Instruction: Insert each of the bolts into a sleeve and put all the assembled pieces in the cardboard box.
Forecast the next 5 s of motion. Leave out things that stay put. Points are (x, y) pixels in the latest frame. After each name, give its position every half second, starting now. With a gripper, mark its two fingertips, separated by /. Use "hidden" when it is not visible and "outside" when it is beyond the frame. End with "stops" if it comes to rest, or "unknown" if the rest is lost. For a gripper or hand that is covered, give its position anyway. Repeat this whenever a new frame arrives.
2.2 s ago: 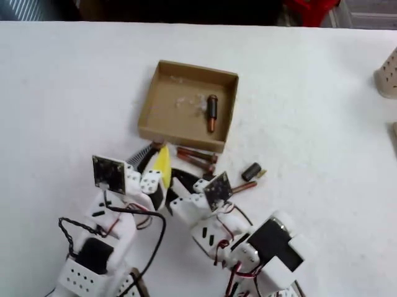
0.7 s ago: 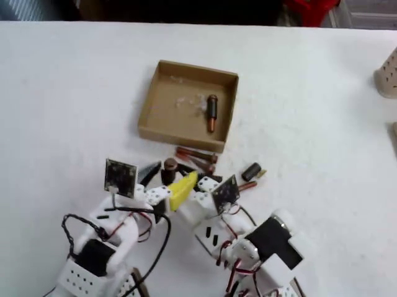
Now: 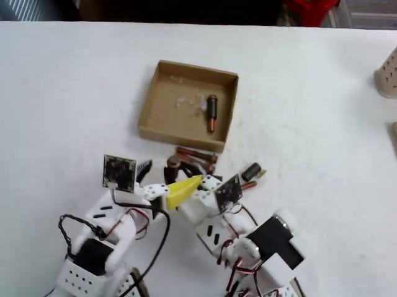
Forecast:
copper bolt: (174, 170) (173, 171) (173, 171) (172, 171) (178, 166) (190, 154) (209, 148) (216, 122) (216, 96) (219, 105) (222, 113)
black sleeve: (173, 171) (173, 172) (172, 172) (172, 172) (177, 167) (190, 154) (209, 148) (216, 121) (216, 93) (219, 101) (222, 109)
left gripper: (151, 160)/(202, 176) (133, 149)/(188, 162) (109, 145)/(147, 151) (88, 160)/(97, 160) (86, 181)/(96, 181) (88, 187)/(97, 187) stops
right gripper: (166, 168)/(180, 163) (165, 169)/(179, 164) (165, 169)/(179, 164) (164, 169)/(179, 164) (170, 164)/(184, 159) (183, 151)/(197, 147) (201, 145)/(216, 143) (208, 119)/(223, 118) (209, 94)/(223, 92) (212, 102)/(227, 100) (215, 109)/(229, 108)

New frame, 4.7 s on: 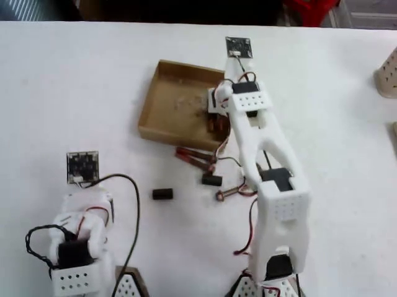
left gripper: (89, 188)/(97, 188) (89, 188)/(97, 188) (89, 188)/(97, 188) (89, 188)/(97, 188) (85, 189)/(94, 189) (72, 197)/(81, 197) (71, 200)/(79, 200) stops
right gripper: (214, 110)/(228, 108) (215, 109)/(230, 107) (216, 108)/(231, 107) (215, 113)/(231, 109) (197, 144)/(212, 135) (170, 182)/(183, 169) (166, 197)/(174, 180) (165, 202)/(168, 185) (164, 200)/(167, 187) (172, 196)/(178, 184) (210, 176)/(221, 169)

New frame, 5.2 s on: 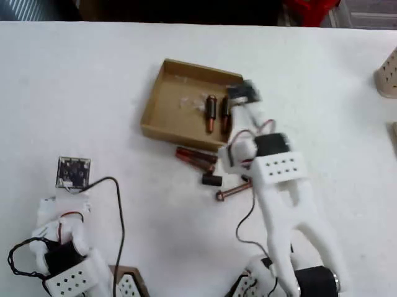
left gripper: (71, 200)/(80, 200) (73, 199)/(81, 199) (68, 184)/(78, 185) (148, 178)/(156, 185) (197, 169)/(202, 185) (205, 160)/(208, 181) (200, 152)/(202, 175) (201, 151)/(204, 169) (197, 151)/(204, 167) (191, 151)/(205, 171) (192, 152)/(207, 169)
right gripper: (239, 166)/(251, 163) (305, 183)/(317, 187) (323, 199)/(334, 206) (335, 216)/(345, 225) (339, 222)/(347, 232) (338, 222)/(347, 232) (337, 221)/(346, 231) stops

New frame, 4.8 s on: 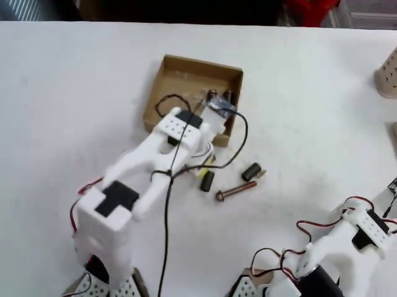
black sleeve: hidden hidden hidden hidden hidden hidden hidden hidden (225, 162) (206, 149) (205, 137)
copper bolt: (196, 164) (194, 166) hidden hidden hidden (177, 170) (139, 167) (107, 165) (103, 168) (95, 171) (96, 171)
left gripper: (189, 152)/(205, 171) (196, 152)/(208, 166) (201, 153)/(213, 165) (205, 153)/(219, 168) (207, 155)/(218, 166) (189, 152)/(197, 158) (142, 152)/(150, 154) (104, 152)/(112, 152) (98, 156)/(107, 155) (90, 158)/(99, 157) (91, 158)/(100, 157)
right gripper: (336, 218)/(344, 228) (336, 218)/(344, 228) (336, 218)/(344, 228) (336, 218)/(344, 228) (336, 218)/(344, 228) (334, 217)/(343, 226) (308, 194)/(320, 200) (275, 174)/(288, 175) (216, 161)/(232, 157) (197, 147)/(213, 142) (196, 135)/(212, 130)

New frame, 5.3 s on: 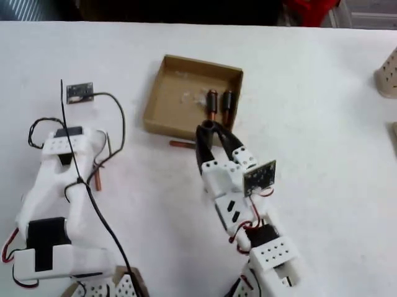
black sleeve: (208, 130) (191, 147) (173, 164) (172, 173) stops
copper bolt: (96, 171) (96, 170) (97, 169) (97, 168) hidden (101, 132) (110, 122) (136, 124) (153, 138) (158, 141) (165, 146)
left gripper: (91, 158)/(100, 157) (91, 157)/(100, 156) (91, 156)/(100, 155) (92, 151)/(102, 150) (96, 139)/(105, 137) (96, 124)/(106, 123) (104, 112)/(115, 111) (129, 113)/(141, 113) (146, 127)/(159, 127) (151, 129)/(164, 130) (157, 137)/(170, 137)
right gripper: (200, 127)/(216, 124) (182, 145)/(198, 140) (165, 163)/(180, 157) (164, 172)/(178, 166) stops

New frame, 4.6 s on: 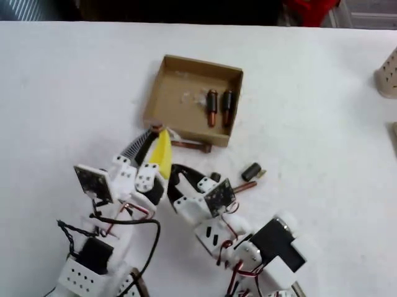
black sleeve: (172, 174) (172, 174) (172, 174) (172, 174) (175, 172) (175, 172) (176, 171) (178, 169) (183, 166) stops
copper bolt: (159, 141) (166, 147) (159, 139) (163, 138) (162, 142) (164, 143) (167, 144) (171, 146) (179, 155) (183, 160) (186, 164)
left gripper: (152, 130)/(165, 130) (159, 139)/(171, 139) (152, 128)/(165, 129) (156, 128)/(168, 129) (155, 131)/(167, 132) (157, 132)/(169, 133) (160, 134)/(172, 134) (164, 136)/(176, 137) (172, 146)/(185, 147) (177, 151)/(189, 154) (179, 151)/(206, 163)
right gripper: (164, 173)/(179, 166) (164, 173)/(179, 166) (164, 173)/(179, 166) (164, 173)/(179, 166) (167, 170)/(180, 164) (167, 170)/(181, 164) (168, 169)/(182, 163) (171, 167)/(185, 161) (175, 163)/(189, 158) (177, 162)/(192, 157) (178, 163)/(193, 157)

